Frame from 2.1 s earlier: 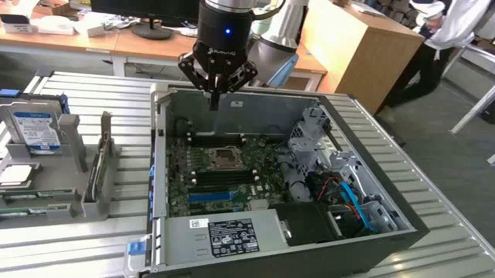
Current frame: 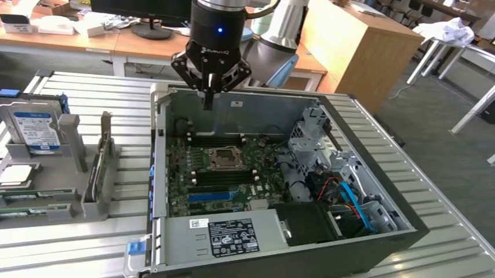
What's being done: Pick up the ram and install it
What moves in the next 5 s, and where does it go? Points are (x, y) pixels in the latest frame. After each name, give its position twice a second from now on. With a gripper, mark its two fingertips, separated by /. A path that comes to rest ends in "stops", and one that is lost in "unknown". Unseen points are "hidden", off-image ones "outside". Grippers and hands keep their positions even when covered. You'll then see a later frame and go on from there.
gripper: (206, 107)/(206, 107) (204, 107)/(203, 107) (200, 107)/(200, 107) (196, 107)/(196, 107) (193, 106)/(192, 106) (188, 106)/(188, 106) (183, 106)/(183, 106) (178, 105)/(178, 105) (172, 105)/(172, 105) (165, 104)/(165, 104) (158, 104)/(158, 104)

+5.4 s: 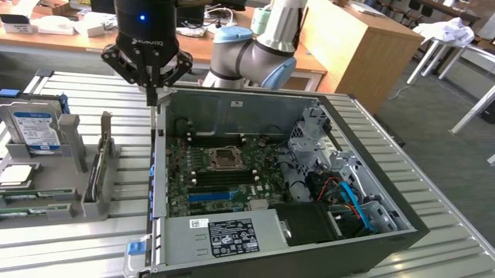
gripper: (152, 103)/(152, 103) (146, 103)/(145, 103) (138, 102)/(138, 102) (130, 101)/(129, 101) (121, 100)/(121, 100) (112, 99)/(112, 99) (102, 99)/(102, 99) (92, 98)/(92, 98) (82, 96)/(82, 96) (73, 96)/(73, 96) (64, 95)/(64, 95)

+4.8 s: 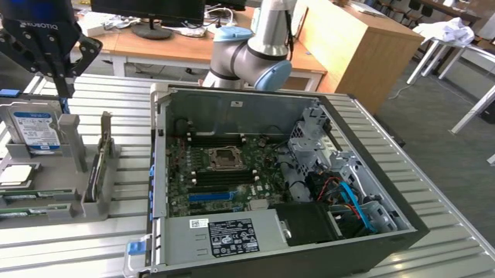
gripper: (68, 95)/(67, 95) (58, 95)/(58, 94) (49, 94)/(49, 94) (40, 93)/(40, 93) (32, 92)/(32, 92) (24, 92)/(23, 92) (21, 91)/(21, 91) (19, 91)/(19, 91) stops

